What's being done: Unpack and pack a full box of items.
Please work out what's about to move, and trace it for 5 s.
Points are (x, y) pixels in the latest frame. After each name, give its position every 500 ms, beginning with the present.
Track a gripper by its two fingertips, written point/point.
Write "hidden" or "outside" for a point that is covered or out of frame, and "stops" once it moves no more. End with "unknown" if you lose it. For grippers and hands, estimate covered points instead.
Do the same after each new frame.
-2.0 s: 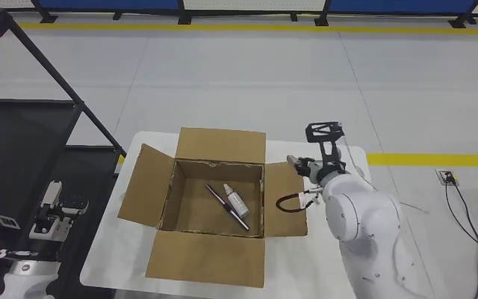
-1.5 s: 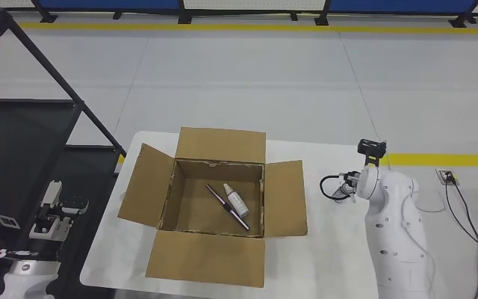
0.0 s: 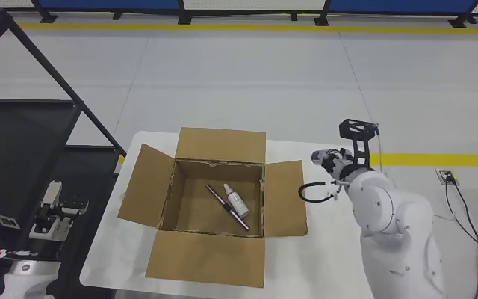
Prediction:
small silver-capped bottle: (320, 158) hidden hidden hidden hidden (214, 206) stops
robot's left gripper: (78, 198)/(54, 182) (78, 198)/(54, 182) (78, 198)/(54, 182) (78, 198)/(54, 182) (80, 198)/(59, 182) (115, 196)/(113, 180) (142, 194)/(150, 184) (166, 194)/(182, 185) (173, 195)/(191, 184) (175, 195)/(191, 182) (172, 193)/(187, 180)
robot's right gripper: (320, 152)/(335, 154) (232, 189)/(245, 182) (210, 206)/(221, 199) (199, 212)/(220, 197) (176, 202)/(218, 178) (234, 172)/(282, 162) (303, 170)/(337, 181) (273, 184)/(301, 186) (244, 188)/(257, 191) (228, 192)/(249, 189) (227, 197)/(251, 190)

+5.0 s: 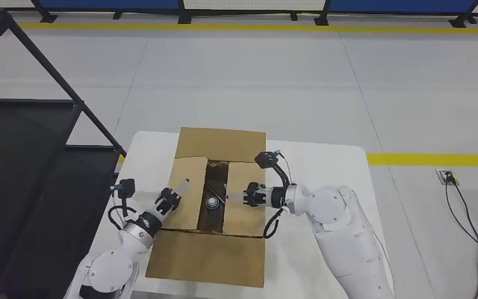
robot's left gripper: (172, 193)/(187, 180) (127, 203)/(129, 189) (138, 248)/(145, 242) (163, 259)/(170, 257) (159, 243)/(156, 238) (157, 227)/(154, 214) (155, 213)/(159, 197) (159, 205)/(172, 191) (161, 201)/(175, 189) (125, 208)/(126, 182) (139, 216)/(136, 186)
robot's right gripper: (227, 197)/(251, 190) (229, 186)/(255, 178) (245, 163)/(269, 165) (264, 134)/(290, 144) (251, 138)/(271, 152) (257, 130)/(263, 146) (256, 144)/(261, 155) (243, 168)/(255, 185) (240, 168)/(252, 188) (239, 175)/(250, 191) (234, 180)/(247, 193)

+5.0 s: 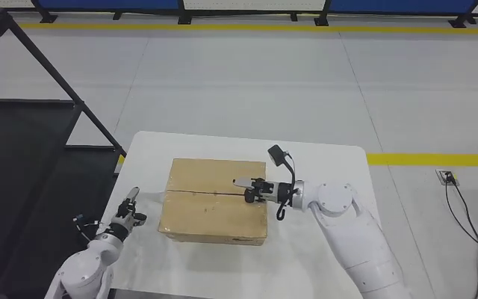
clear tape strip: (150, 197) (150, 197) (136, 189) (128, 185) (129, 185) (128, 183) (129, 180) (135, 179) (131, 171) (131, 164) (135, 161)
robot's left gripper: (139, 216)/(136, 186) (160, 206)/(153, 176) (150, 193)/(134, 165) (136, 183)/(120, 158) (136, 190)/(126, 164) (133, 179)/(131, 174) (124, 176)/(124, 175) (126, 188)/(117, 167) (124, 181)/(111, 161) (124, 172)/(111, 156) (132, 166)/(110, 148)
robot's right gripper: (234, 180)/(247, 193) (236, 181)/(249, 193) (236, 178)/(249, 191) (235, 176)/(247, 189) (236, 174)/(248, 188) (236, 174)/(248, 188) (236, 174)/(248, 188) (237, 175)/(249, 189) (238, 175)/(249, 189) (240, 172)/(252, 186) (236, 168)/(249, 170)

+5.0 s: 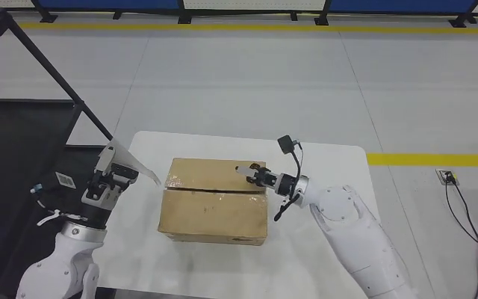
clear tape strip: (134, 161) (149, 157) (164, 161) (173, 163) (175, 161) (176, 158) (183, 158) (192, 159) (198, 160) (183, 161) (165, 163)
robot's left gripper: (130, 167)/(109, 149) (143, 164)/(116, 142) (163, 169)/(144, 148) (170, 171)/(152, 149) (164, 169)/(145, 147) (152, 172)/(133, 148) (130, 181)/(108, 154) (126, 179)/(100, 150) (133, 181)/(108, 154) (131, 186)/(101, 161) (126, 189)/(91, 166)
robot's right gripper: (237, 168)/(249, 171) (226, 175)/(246, 169) (182, 211)/(215, 172) (180, 186)/(195, 172) (202, 165)/(202, 164) (212, 155)/(212, 155) (219, 146)/(219, 146) (213, 146)/(213, 146) (208, 147)/(208, 147) (189, 142)/(189, 142) (166, 137)/(167, 137)

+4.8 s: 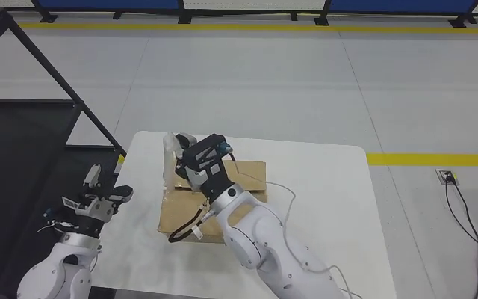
clear tape strip: (169, 163) (158, 162) (173, 162) (182, 165) (190, 167) (193, 169) (196, 172) (199, 175) (203, 180) (208, 193) (209, 193)
robot's left gripper: (127, 189)/(94, 165) (124, 188)/(87, 165) (136, 183)/(102, 159) (154, 179)/(123, 151) (164, 180)/(139, 151) (170, 181)/(150, 152) (173, 183)/(156, 154) (175, 184)/(159, 155) (175, 184)/(159, 155) (177, 185)/(161, 155) (178, 186)/(162, 156)
robot's right gripper: (174, 137)/(175, 137) (164, 135)/(164, 135) (185, 140)/(185, 140) (203, 147)/(204, 146) (211, 148)/(212, 148) (216, 152)/(216, 152) (211, 158)/(228, 151) (213, 161)/(235, 153) (218, 162)/(245, 153) (233, 157)/(263, 150) (215, 164)/(243, 164)

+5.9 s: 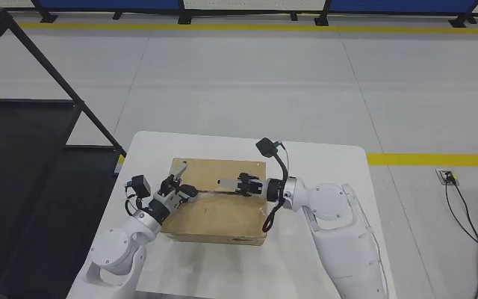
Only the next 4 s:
robot's left gripper: (192, 190)/(184, 161) (202, 191)/(196, 164) (218, 192)/(217, 166) (218, 192)/(216, 166) (216, 189)/(212, 162) (191, 180)/(177, 152) (188, 177)/(170, 150) stops
robot's right gripper: (219, 182)/(239, 181) (231, 184)/(249, 188) (243, 190)/(257, 193) (242, 191)/(255, 202) (240, 203)/(260, 209) (231, 197)/(260, 207) (232, 186)/(262, 200) (237, 187)/(257, 196) (243, 192)/(256, 198)

